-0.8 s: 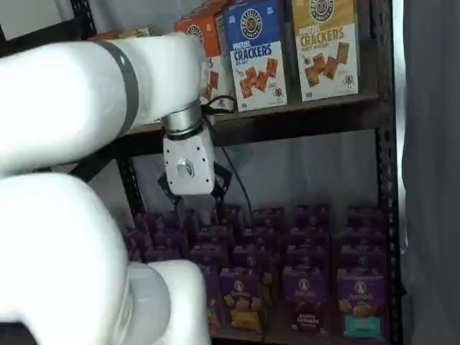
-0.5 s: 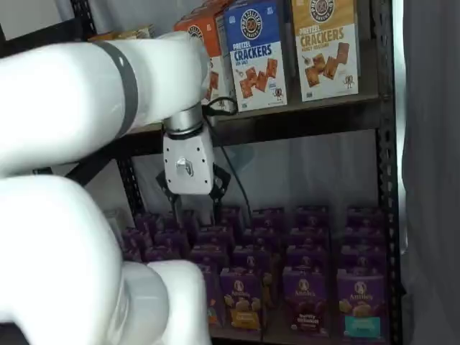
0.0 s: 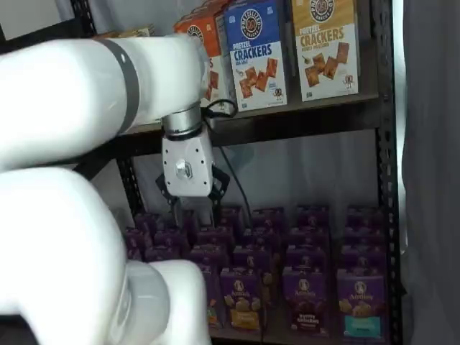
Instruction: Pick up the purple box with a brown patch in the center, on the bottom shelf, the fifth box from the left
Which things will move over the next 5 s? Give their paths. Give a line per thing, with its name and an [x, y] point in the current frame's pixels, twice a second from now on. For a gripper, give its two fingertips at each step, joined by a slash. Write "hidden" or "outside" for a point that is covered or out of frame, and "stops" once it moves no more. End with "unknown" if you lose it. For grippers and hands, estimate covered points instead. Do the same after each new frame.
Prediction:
gripper: [181, 219]/[216, 220] [185, 228]/[220, 230] [191, 232]/[227, 234] [200, 237]/[235, 239] [208, 244]/[243, 247] [218, 253]/[252, 256] [229, 267]/[262, 270] [232, 277]/[264, 280] [240, 289]/[273, 290] [252, 289]/[284, 289] [258, 286]/[288, 287]

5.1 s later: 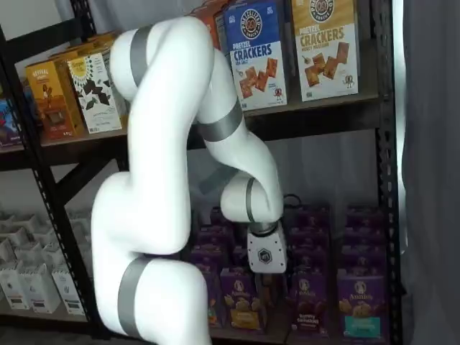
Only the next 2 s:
gripper: [259, 286]/[289, 286] [267, 280]/[296, 278] [276, 270]/[305, 268] [282, 271]/[311, 269] [290, 273]/[319, 271]

